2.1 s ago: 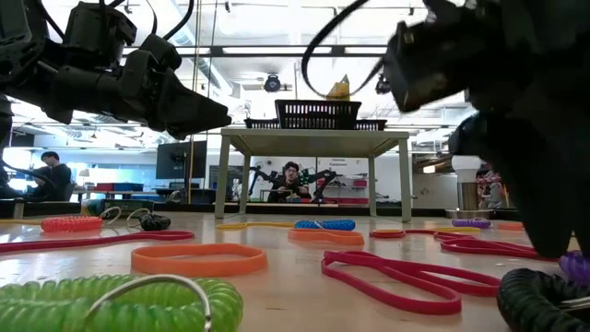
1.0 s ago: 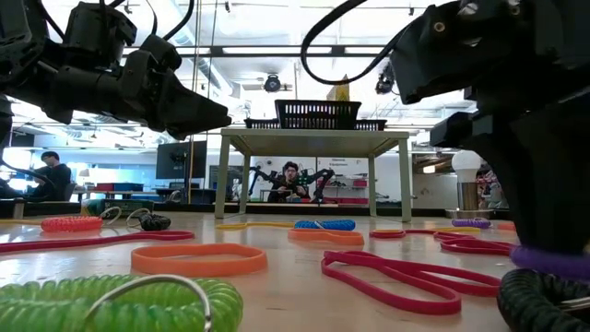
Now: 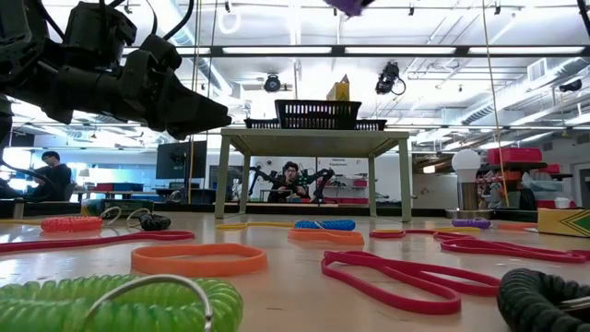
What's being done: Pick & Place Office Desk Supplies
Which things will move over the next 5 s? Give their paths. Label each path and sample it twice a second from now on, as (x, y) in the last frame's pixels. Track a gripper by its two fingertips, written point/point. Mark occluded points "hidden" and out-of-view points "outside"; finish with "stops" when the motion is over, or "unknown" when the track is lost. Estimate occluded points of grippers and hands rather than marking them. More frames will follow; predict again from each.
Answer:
robot's left gripper: (231, 120)/(226, 111) (231, 120)/(226, 111) (231, 120)/(226, 111) (231, 120)/(226, 111) (231, 120)/(226, 111) (231, 120)/(226, 111) (231, 120)/(226, 111) (233, 109)/(230, 99) (241, 82)/(239, 60) (268, 48)/(266, 20) (269, 54)/(267, 34)
robot's right gripper: (346, 11)/(348, 15) (348, 46)/(351, 47) (352, 113)/(354, 114) (350, 130)/(355, 131) (358, 85)/(363, 86) (379, 54)/(379, 54) (399, 69)/(399, 69) (410, 94)/(410, 94) stops

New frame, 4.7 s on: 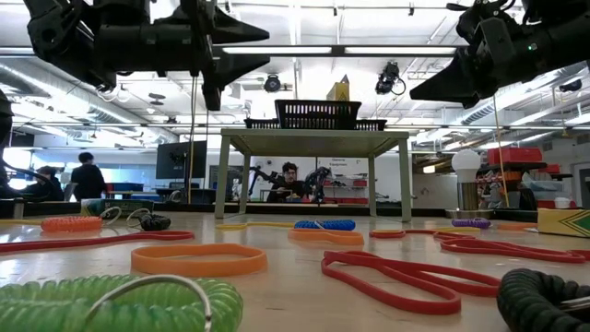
robot's left gripper: (269, 58)/(268, 36) (268, 48)/(266, 32) (268, 50)/(266, 36) (243, 109)/(243, 108) (223, 122)/(222, 121) (219, 128)/(219, 127) (204, 182)/(200, 178) (214, 218)/(216, 220) (235, 220)/(236, 221) (259, 210)/(266, 212) (251, 224)/(252, 225)

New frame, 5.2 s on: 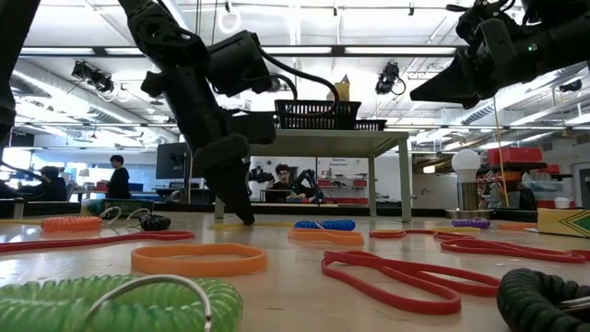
yellow rubber band: (255, 225) (240, 217) (223, 163) hidden hidden hidden hidden hidden hidden hidden hidden
robot's left gripper: (246, 225)/(246, 225) (242, 217)/(242, 217) (226, 132)/(226, 132) (233, 75)/(233, 75) (264, 72)/(264, 72) (275, 104)/(275, 104) (270, 104)/(274, 105) (268, 87)/(271, 87) (261, 71)/(263, 69) (240, 48)/(239, 46) (228, 57)/(227, 54)

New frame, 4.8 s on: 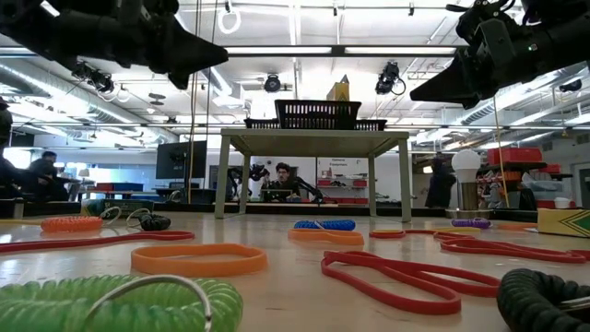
blue coil keychain: (324, 225) (324, 225) (324, 225) (324, 225) (324, 225) (327, 226) (327, 196) (321, 73) (334, 6) (345, 20) (356, 34)
robot's right gripper: (410, 95)/(410, 96) (404, 72)/(404, 72) (388, 75)/(388, 78) (361, 106)/(362, 110) (330, 194)/(340, 197) (330, 229)/(337, 230) (329, 188)/(332, 190) (319, 65)/(321, 68) outside outside (358, 33)/(360, 34)

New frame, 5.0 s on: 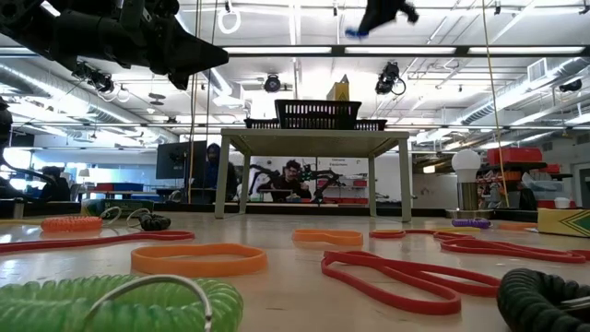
robot's left gripper: (228, 57)/(227, 55) (228, 57)/(227, 55) (228, 58)/(227, 55) (228, 57)/(227, 55) (228, 57)/(227, 55) (228, 58)/(227, 55) (230, 43)/(229, 40) (233, 53)/(233, 49) (232, 107)/(232, 107) (234, 143)/(234, 143) (127, 169)/(116, 166)
robot's right gripper: (358, 33)/(360, 34) (339, 101)/(341, 102) (340, 117)/(342, 117) (344, 118)/(346, 119) (349, 105)/(354, 105) (412, 68)/(413, 68) (391, 102)/(391, 102) (396, 95)/(396, 96) (396, 101)/(397, 101) (402, 115)/(403, 115) (422, 103)/(422, 103)

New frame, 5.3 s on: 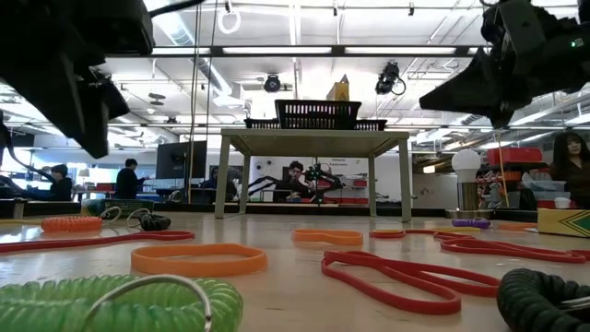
red rubber band: (92, 241) (93, 241) (95, 238) (140, 180) (235, 93) hidden hidden hidden hidden hidden hidden
robot's left gripper: (98, 155)/(71, 133) (102, 206)/(75, 208) (104, 249)/(90, 261) (149, 138)/(149, 138) (253, 69)/(253, 69) (283, 82)/(283, 82) (284, 111)/(286, 110) (264, 82)/(268, 81) (233, 81)/(233, 80) (195, 74)/(194, 73) (208, 131)/(207, 131)
robot's right gripper: (419, 105)/(419, 105) (414, 127)/(414, 127) (399, 138)/(399, 138) (387, 151)/(388, 151) (385, 157)/(385, 157) (385, 158)/(385, 158) (384, 157)/(384, 157) (384, 157)/(384, 157) (383, 155)/(383, 155) (376, 153)/(376, 153) (391, 154)/(391, 154)

